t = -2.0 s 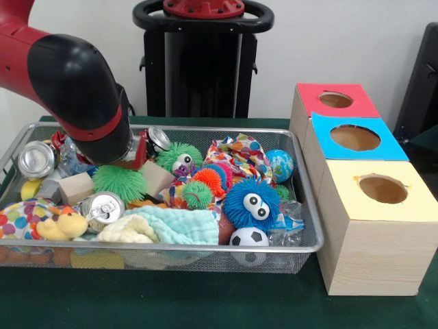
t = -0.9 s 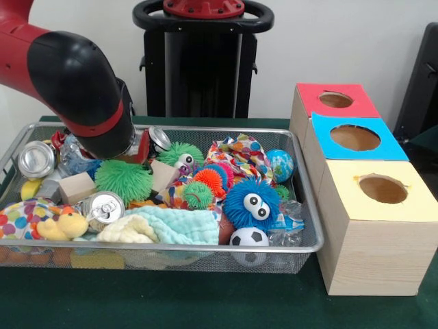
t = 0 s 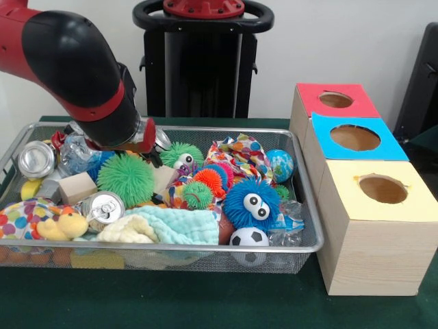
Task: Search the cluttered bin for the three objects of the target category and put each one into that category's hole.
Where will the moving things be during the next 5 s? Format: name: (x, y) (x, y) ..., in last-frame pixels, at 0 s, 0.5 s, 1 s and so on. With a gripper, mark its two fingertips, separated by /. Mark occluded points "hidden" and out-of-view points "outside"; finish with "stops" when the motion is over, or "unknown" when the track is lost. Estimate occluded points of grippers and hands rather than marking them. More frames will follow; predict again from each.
green spiky ball: (126, 179) (125, 186) (129, 184) (130, 184) (133, 181) (136, 180) (143, 182) (139, 190) (140, 184) stops
wooden block: (162, 179) (161, 181) (165, 178) (166, 176) (169, 174) (171, 172) (177, 174) (170, 176) stops
gripper: (151, 164)/(129, 164) (150, 182)/(128, 182) (158, 182)/(136, 182) (159, 182)/(138, 182) (163, 177)/(142, 178) (170, 168)/(149, 169) (175, 172)/(158, 173) (162, 189)/(162, 189) (178, 186)/(178, 186) (167, 169)/(167, 169) (198, 147)/(198, 147)

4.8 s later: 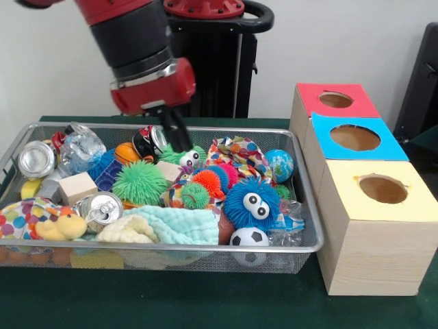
crushed clear plastic bottle: (81, 149) (81, 149) (81, 149) (81, 149) (81, 149) (81, 150) (81, 154) (81, 158) (83, 159) (87, 160) (88, 160)
gripper: (177, 153)/(177, 153) (223, 153)/(223, 153) (190, 156)/(190, 156) (147, 151)/(147, 151) (116, 155)/(116, 155) (104, 155)/(104, 155) (108, 163)/(108, 163) (108, 171)/(108, 171) (109, 173)/(109, 173) (120, 172)/(120, 172) (124, 170)/(124, 170)

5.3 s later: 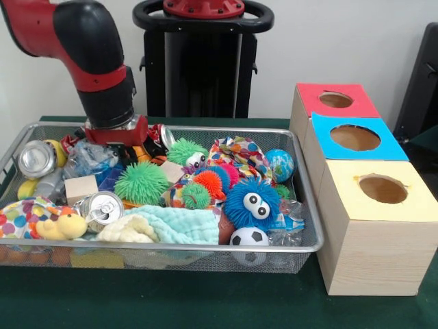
green googly-eyed puffer ball: (188, 156) (188, 155) (191, 153) (194, 153) (199, 153) (192, 151) (188, 155) stops
small orange basketball: (139, 155) (140, 152) (142, 154) (138, 156) (135, 156) (131, 156) (130, 155) (123, 154) (113, 154) stops
crushed black and red can: (158, 140) (159, 139) (166, 134) (171, 135) (188, 134) (203, 134) (203, 137) (202, 136) (198, 134) (202, 137) (203, 138)
blue googly-eyed puffer ball: (104, 168) (106, 167) (109, 167) (108, 167) (108, 166) (107, 166) (106, 166) (101, 164) (93, 163) stops
crushed clear plastic bottle: (89, 160) (89, 160) (86, 155) (85, 155) (85, 155) (85, 155) (84, 155) (80, 154) (72, 154) (68, 154) (67, 154)
striped plush tiger: (157, 162) (158, 161) (165, 160) (165, 161) (165, 161) (158, 160) (153, 160) (143, 160) (132, 158) (138, 153) (139, 151)
gripper: (133, 172)/(133, 172) (138, 168)/(138, 168) (155, 162)/(155, 162) (174, 158)/(174, 158) (193, 160)/(193, 160) (205, 161)/(185, 167) (197, 168)/(176, 173) (182, 168)/(161, 171) (169, 159)/(148, 161) (157, 133)/(138, 135) (168, 133)/(147, 134)

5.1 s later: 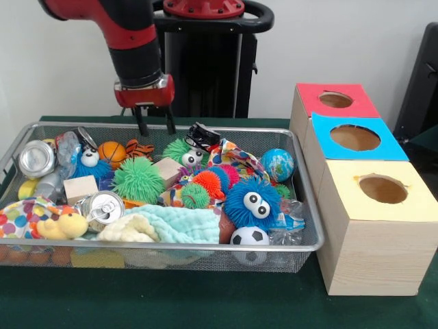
small orange basketball: (112, 155) (112, 155) (112, 155) (112, 155) (110, 156) (108, 157) (107, 157) (107, 158) (104, 160) (102, 160) (108, 158)
blue googly-eyed puffer ball: (90, 164) (90, 164) (90, 164) (90, 164) (90, 165) (90, 165) (87, 164) (84, 163) stops
crushed clear plastic bottle: (67, 154) (67, 154) (67, 154) (67, 154) (67, 154) (67, 154) (63, 154) (57, 155) stops
striped plush tiger: (139, 151) (139, 151) (139, 151) (138, 152) (135, 153) (130, 154) (130, 155) (134, 159) (138, 158) (144, 158) (145, 155)
gripper: (168, 133)/(147, 134) (171, 136)/(150, 136) (161, 139)/(140, 137) (149, 143)/(128, 140) (139, 149)/(118, 145) (134, 153)/(114, 149) (119, 153)/(119, 153) (120, 161)/(120, 161) (132, 165)/(112, 162) (132, 165)/(113, 162) (140, 157)/(121, 155)

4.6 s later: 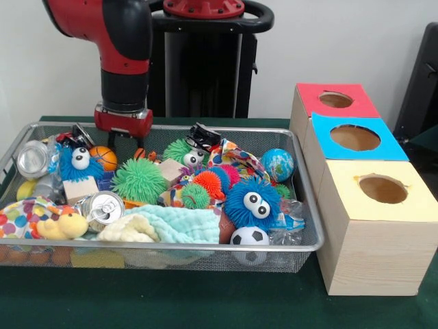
small orange basketball: (103, 160) (109, 157) (119, 156) (117, 157) (115, 157) (114, 157) (116, 160) (121, 160) (125, 157) (126, 155) (118, 158)
gripper: (134, 165)/(114, 162) (143, 153)/(123, 152) (160, 146)/(139, 146) (153, 146)/(132, 144) (134, 145)/(113, 141) (116, 156)/(94, 153) (123, 166)/(102, 164) (131, 166)/(109, 165) (144, 151)/(123, 151) (154, 143)/(132, 144) (155, 146)/(134, 148)

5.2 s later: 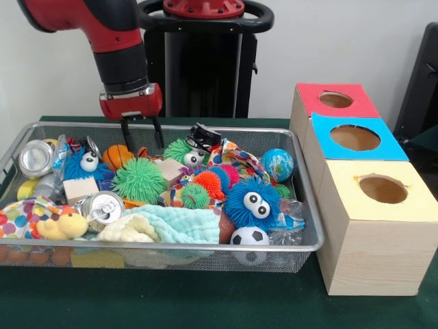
green googly-eyed puffer ball: (185, 155) (185, 155) (188, 154) (185, 153) (185, 154) (185, 154) (185, 154) (185, 154) (186, 154) (190, 155) (194, 156)
small orange basketball: (118, 158) (121, 156) (123, 156) (120, 156) (120, 156) (118, 156) (114, 158) (113, 159) (120, 159) (130, 157) (127, 157)
striped plush tiger: (147, 157) (149, 158) (149, 157) (145, 157) (144, 158) (144, 158) (144, 158) (144, 158) (151, 157) (162, 155) (166, 155)
gripper: (163, 148)/(142, 152) (178, 149)/(157, 153) (187, 153)/(166, 156) (168, 145)/(147, 147) (155, 139)/(134, 139) (144, 144)/(122, 144) (135, 148)/(114, 148) (138, 148)/(117, 148) (159, 146)/(139, 149) (188, 151)/(168, 155) (182, 151)/(162, 153)

